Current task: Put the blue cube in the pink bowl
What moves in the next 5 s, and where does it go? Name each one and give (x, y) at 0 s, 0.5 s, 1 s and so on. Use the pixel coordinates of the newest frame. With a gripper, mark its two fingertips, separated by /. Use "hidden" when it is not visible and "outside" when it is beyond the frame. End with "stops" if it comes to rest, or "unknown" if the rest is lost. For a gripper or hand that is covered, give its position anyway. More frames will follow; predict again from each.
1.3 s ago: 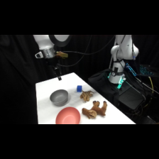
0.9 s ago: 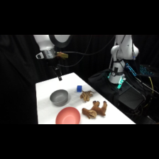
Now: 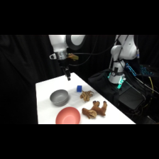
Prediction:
blue cube: (79, 89) (79, 89) (79, 89) (79, 89) (79, 89) (79, 89) (79, 89) (79, 89) (80, 86) (79, 80) (76, 76)
gripper: (66, 75)/(69, 80) (71, 75)/(72, 79) (74, 76)/(74, 80) (77, 78)/(76, 82) (78, 81)/(78, 85) (79, 84)/(79, 89) (79, 86)/(79, 90) (79, 88)/(79, 90) (79, 86)/(79, 88) (79, 80)/(78, 82) (76, 74)/(76, 76)

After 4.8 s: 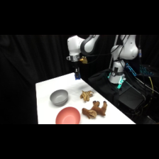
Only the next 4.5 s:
blue cube: (78, 76) (74, 77) (70, 77) (67, 77) (64, 85) (61, 93) (62, 104) (66, 111) (69, 117) (71, 120)
gripper: (77, 76)/(77, 78) (74, 74)/(75, 77) (70, 75)/(72, 77) (66, 77)/(68, 79) (63, 83)/(66, 86) (59, 91)/(62, 94) (60, 101)/(64, 105) (63, 110)/(67, 113) (62, 111)/(69, 118) (59, 109)/(68, 116)

